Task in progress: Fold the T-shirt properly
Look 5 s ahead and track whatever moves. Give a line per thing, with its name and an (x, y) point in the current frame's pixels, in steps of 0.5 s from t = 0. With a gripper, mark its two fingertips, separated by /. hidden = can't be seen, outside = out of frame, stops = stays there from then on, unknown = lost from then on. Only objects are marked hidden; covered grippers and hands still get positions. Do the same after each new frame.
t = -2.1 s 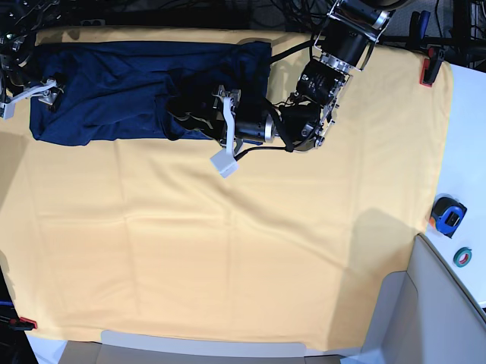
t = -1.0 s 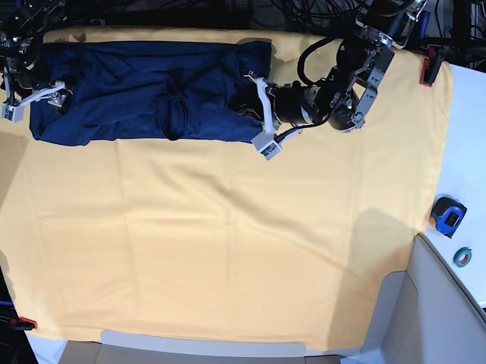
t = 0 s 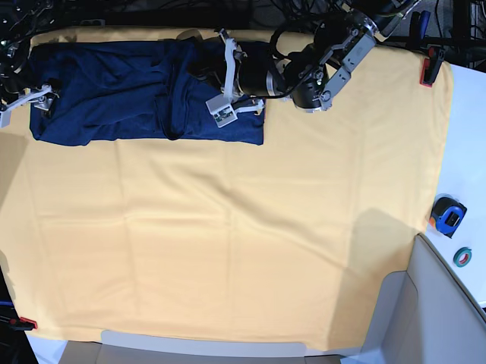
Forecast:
navy blue T-shirt: (149, 92) (149, 92) (149, 92) (149, 91) (150, 90) (150, 90) (150, 90) (151, 90) (155, 90) (161, 90) (167, 89)
robot's left gripper: (195, 66)/(194, 66) (224, 90)/(223, 89) (200, 83)/(199, 83) (164, 73)/(164, 73) (165, 76)/(165, 76) (207, 96)/(207, 96) (207, 92)/(206, 91) (206, 92)/(206, 91) (207, 91)/(206, 91) (206, 91)/(206, 91) (213, 101)/(213, 101)
robot's right gripper: (57, 108)/(27, 99) (52, 111)/(22, 103) (55, 111)/(25, 103) (58, 110)/(29, 101) (57, 104)/(29, 94) (49, 112)/(23, 106) (49, 111)/(32, 102) (62, 106)/(46, 97) (84, 103)/(66, 98) (93, 102)/(75, 98) (89, 90)/(88, 90)

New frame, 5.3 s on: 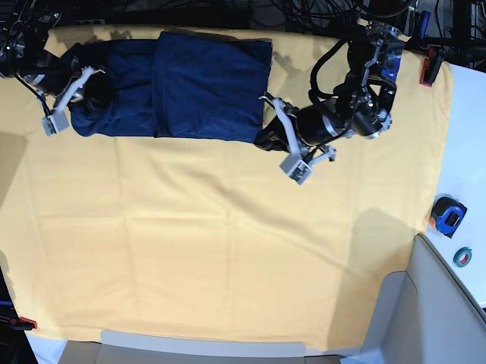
navy blue T-shirt: (171, 89) (203, 89) (213, 89) stops
robot's left gripper: (251, 134)/(251, 134) (302, 145)/(302, 145) (301, 142)/(301, 142) (301, 142)/(301, 142) (301, 142)/(301, 142) (301, 142)/(300, 142) (301, 141)/(301, 140) (301, 138)/(300, 138) stops
robot's right gripper: (104, 93)/(103, 94) (206, 93)/(204, 94) (231, 83)/(230, 85) (241, 102)/(240, 103) (247, 102)/(246, 104) (274, 88)/(255, 118) (206, 129)/(187, 143) (154, 125)/(153, 125) (155, 120)/(154, 120) (216, 98)/(216, 98) (254, 106)/(254, 107)

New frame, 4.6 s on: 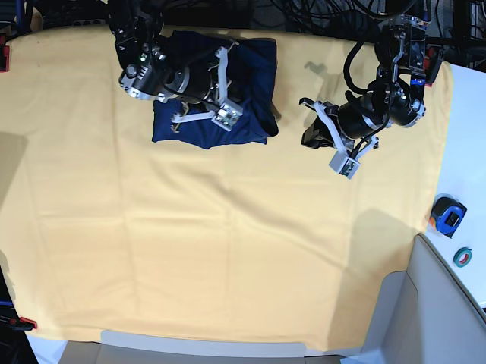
robot's left gripper: (302, 138)/(302, 138) (303, 136)/(303, 136) (302, 135)/(302, 135) (303, 134)/(303, 134) (303, 134)/(303, 134) (303, 134)/(303, 134) (303, 134)/(303, 134) (336, 141)/(329, 139) (336, 109)/(322, 104) (321, 91)/(309, 86) (309, 77)/(298, 73)
robot's right gripper: (228, 92)/(228, 93) (222, 130)/(221, 131) (197, 109)/(196, 109) (256, 76)/(256, 76) (241, 91)/(241, 92) (245, 68)/(245, 68) (235, 138)/(234, 138) (170, 163)/(160, 167) (140, 137)/(126, 136) (158, 140)/(145, 140) (182, 140)/(170, 139)

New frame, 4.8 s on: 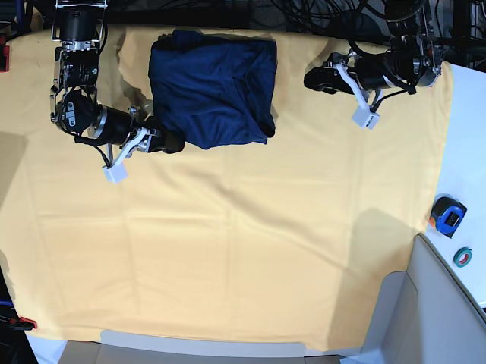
navy blue T-shirt: (213, 90) (213, 90) (212, 90) (211, 89) (208, 88) (205, 88) (204, 88) (202, 88) (202, 88) (204, 87) (210, 98)
robot's left gripper: (319, 84)/(307, 80) (290, 68)/(279, 62) (277, 67)/(268, 62) (271, 66)/(262, 61) (262, 59)/(253, 54) (252, 63)/(243, 56) (250, 67)/(241, 60) (245, 69)/(235, 61) (244, 67)/(234, 60) (249, 61)/(247, 60) (256, 87)/(254, 86)
robot's right gripper: (181, 139)/(169, 138) (182, 140)/(170, 139) (182, 139)/(170, 138) (182, 139)/(170, 138) (187, 139)/(175, 138) (187, 139)/(175, 138) (187, 139)/(175, 138) (187, 139)/(175, 138) (187, 139)/(175, 138) (188, 139)/(187, 139) (188, 146)/(187, 146)

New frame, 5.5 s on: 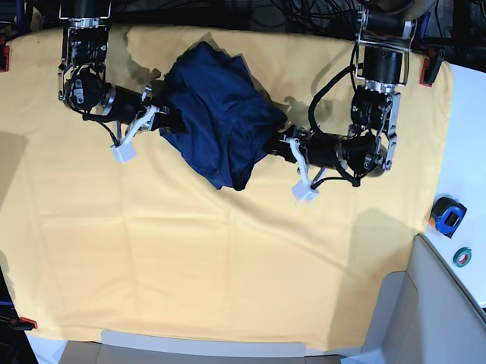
navy blue T-shirt: (220, 116) (219, 117) (218, 119) (219, 125) (218, 123) (217, 121) (217, 121) (217, 121) (214, 122) (219, 124) (229, 125)
robot's left gripper: (262, 139)/(261, 138) (240, 149)/(238, 148) (240, 160)/(239, 159) (243, 174)/(241, 173) (269, 198)/(257, 195) (309, 176)/(299, 176) (313, 141)/(303, 141) (272, 140)/(261, 138) (255, 142)/(244, 141) (250, 147)/(243, 146) (253, 160)/(248, 160)
robot's right gripper: (186, 121)/(185, 121) (173, 114)/(172, 114) (199, 103)/(198, 104) (195, 105)/(194, 106) (185, 113)/(175, 119) (149, 137)/(128, 143) (172, 127)/(152, 133) (176, 123)/(156, 130) (167, 112)/(147, 118) (171, 104)/(163, 107) (203, 85)/(195, 90)

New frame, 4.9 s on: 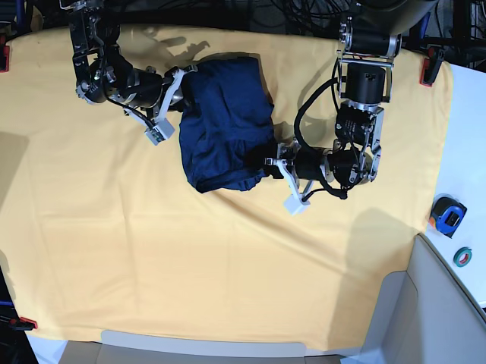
robot's left gripper: (252, 158)/(247, 158) (256, 165)/(251, 164) (259, 171)/(251, 170) (269, 179)/(257, 176) (298, 195)/(285, 191) (269, 127)/(269, 127) (243, 87)/(243, 86) (259, 79)/(258, 79) (272, 105)/(272, 105) (359, 63)/(359, 62) (356, 7)/(356, 7)
robot's right gripper: (197, 88)/(189, 93) (201, 84)/(193, 89) (182, 90)/(174, 93) (151, 104)/(131, 107) (139, 132)/(120, 132) (178, 127)/(177, 127) (175, 109)/(174, 110) (148, 111)/(147, 111) (118, 146)/(117, 146) (89, 68)/(89, 68) (99, 27)/(99, 27)

